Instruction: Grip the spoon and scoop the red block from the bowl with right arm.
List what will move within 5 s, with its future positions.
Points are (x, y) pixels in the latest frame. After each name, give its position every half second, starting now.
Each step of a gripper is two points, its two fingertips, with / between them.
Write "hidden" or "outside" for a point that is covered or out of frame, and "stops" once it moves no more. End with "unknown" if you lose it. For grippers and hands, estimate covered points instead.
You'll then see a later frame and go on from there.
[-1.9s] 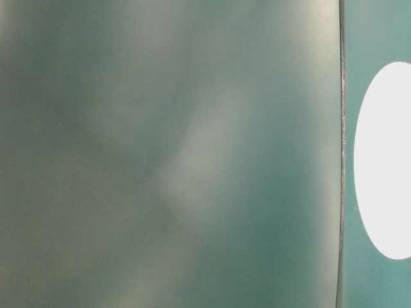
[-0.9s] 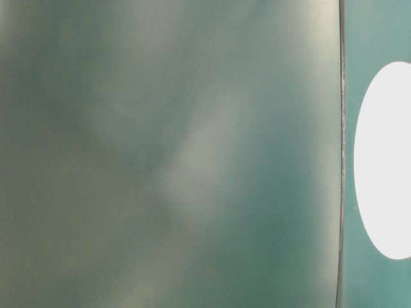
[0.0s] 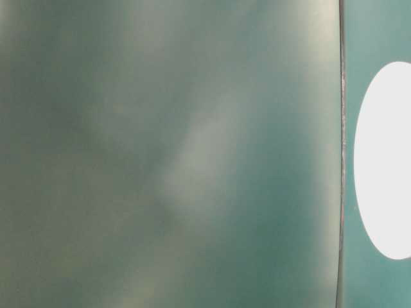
red plastic spoon: hidden hidden hidden hidden hidden hidden hidden hidden hidden (374, 13) (278, 29)

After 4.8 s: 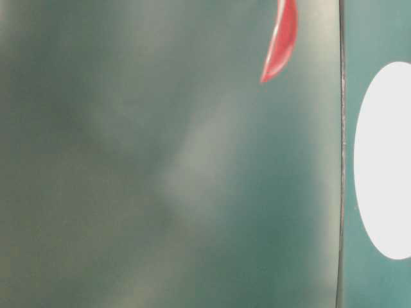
red plastic spoon: (284, 19) (269, 42) (276, 61) (322, 73) (349, 75) (375, 78) (383, 100) (388, 124) (385, 149) (377, 157) (369, 165)
black robot gripper: outside outside (231, 17)/(237, 12) (271, 44)/(274, 39) (299, 53)/(301, 52) (328, 62)/(328, 65) (338, 82)/(337, 85) (348, 105)/(346, 108) (345, 124)/(344, 128) (337, 128)/(335, 132) (328, 133)/(327, 136)

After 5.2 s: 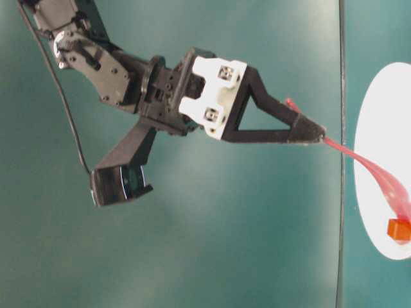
red plastic spoon: (366, 168) (364, 165) (368, 165) (386, 159) (385, 149) (381, 140) (362, 135) (333, 133) (310, 125) (310, 110) (311, 107)
small red block: (399, 230) (390, 233) (391, 233) (407, 220) (404, 207) (393, 198) (369, 194) (339, 192) (314, 184) (316, 169) (318, 166)
black robot gripper: (324, 135)/(323, 138) (322, 129)/(321, 132) (328, 127)/(326, 130) (351, 122)/(348, 126) (354, 110)/(351, 113) (352, 95)/(349, 99) (335, 89)/(333, 92) (307, 89)/(309, 89) (284, 81)/(288, 80) (281, 66)/(286, 64) (281, 64)/(286, 62)

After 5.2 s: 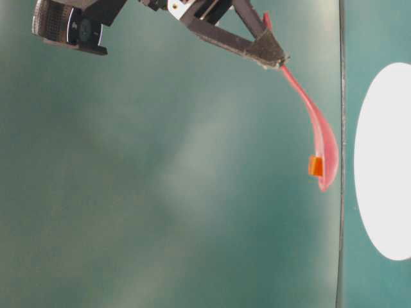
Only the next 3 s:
red plastic spoon: (311, 107) (316, 102) (294, 103) (266, 104) (270, 102) (274, 97) (276, 95)
small red block: (318, 166) (324, 161) (300, 163) (270, 164) (273, 161) (278, 156) (281, 153)
black robot gripper: (281, 64)/(286, 62) (285, 58)/(290, 55) (264, 59)/(270, 57) (239, 58)/(245, 58) (243, 56)/(248, 56) (246, 52)/(251, 52) (248, 49)/(252, 49)

